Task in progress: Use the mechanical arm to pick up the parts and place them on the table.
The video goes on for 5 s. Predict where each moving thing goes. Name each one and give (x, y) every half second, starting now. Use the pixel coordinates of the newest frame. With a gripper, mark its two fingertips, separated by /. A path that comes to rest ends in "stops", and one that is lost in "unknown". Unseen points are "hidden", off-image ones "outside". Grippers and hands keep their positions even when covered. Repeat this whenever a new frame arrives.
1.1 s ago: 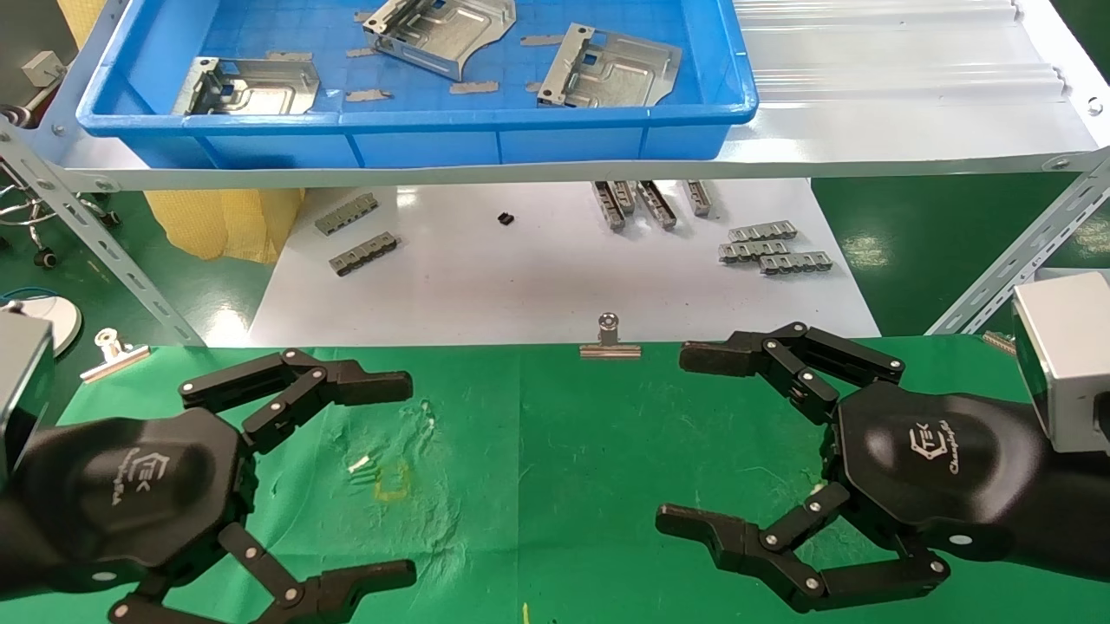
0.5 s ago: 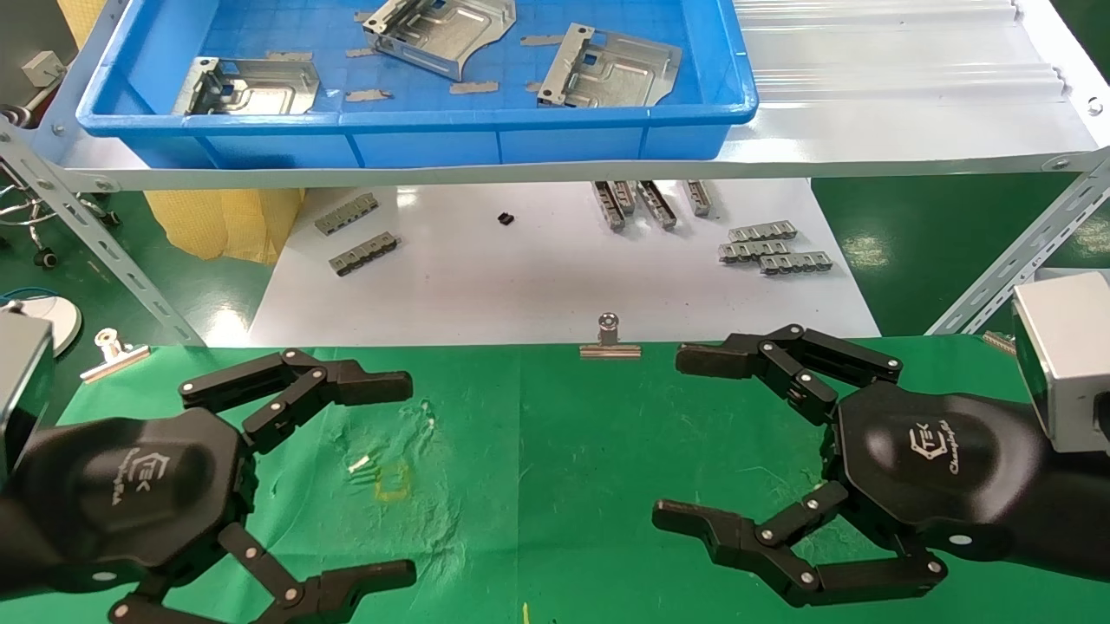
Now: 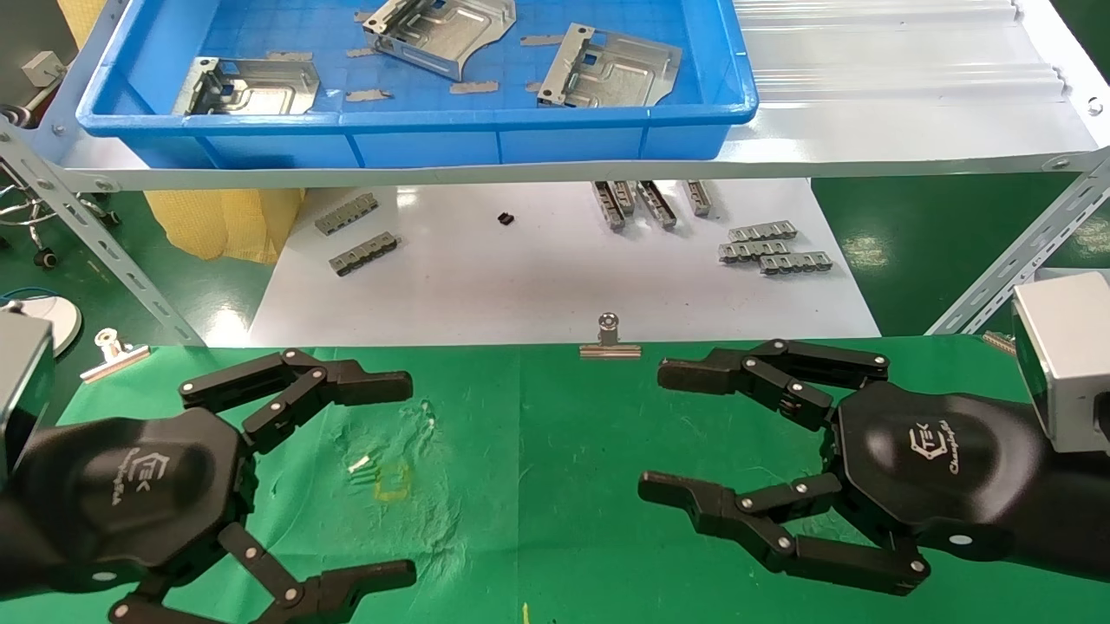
silver stamped metal bracket: (441, 28) (441, 28) (441, 28) (441, 28) (441, 28) (441, 28) (444, 23) (457, 31) (475, 49) (405, 279) (385, 484)
robot's left gripper: (417, 538)/(410, 388) (416, 518)/(408, 371) (430, 213)/(394, 111) (439, 8)/outside (438, 13)/outside (430, 12)/outside outside outside outside (385, 232)/(381, 217) (385, 420)/(385, 407)
robot's right gripper: (713, 475)/(718, 382) (702, 445)/(705, 404) (701, 428)/(701, 419) (701, 426)/(701, 420) (701, 427)/(701, 419) (701, 440)/(704, 407) (711, 471)/(716, 385) (724, 492)/(729, 373) stops

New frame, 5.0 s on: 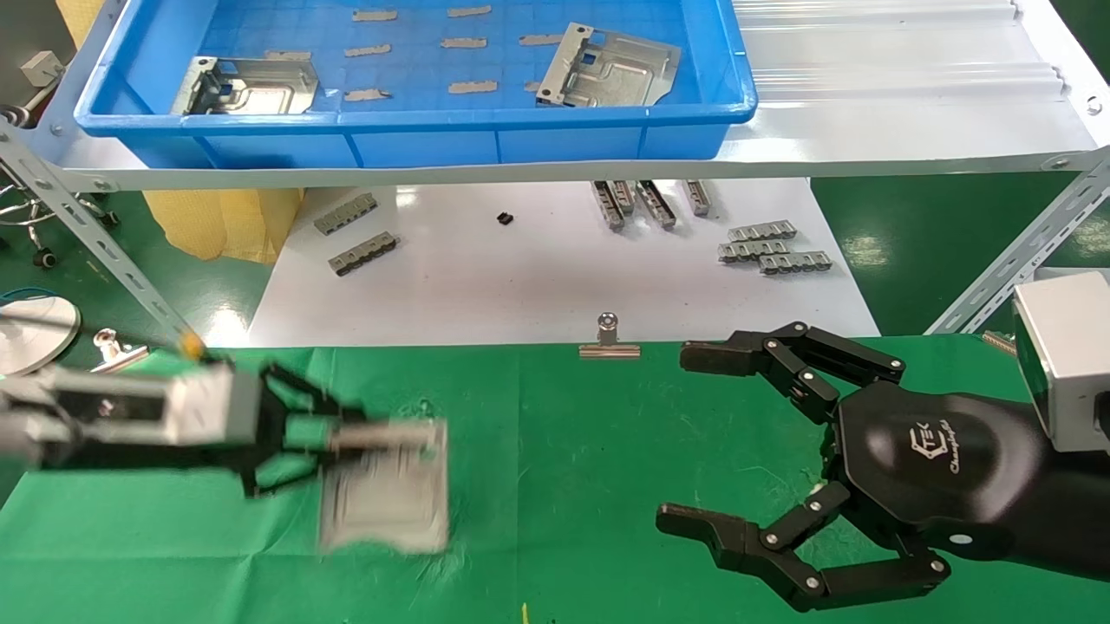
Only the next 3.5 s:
robot's left gripper: (385, 420)/(385, 407) (388, 433)/(389, 421) (407, 422)/(407, 397) (412, 419)/(404, 365) (416, 421)/(401, 342) (419, 417)/(399, 327) (418, 435)/(399, 330) (417, 505)/(406, 369)

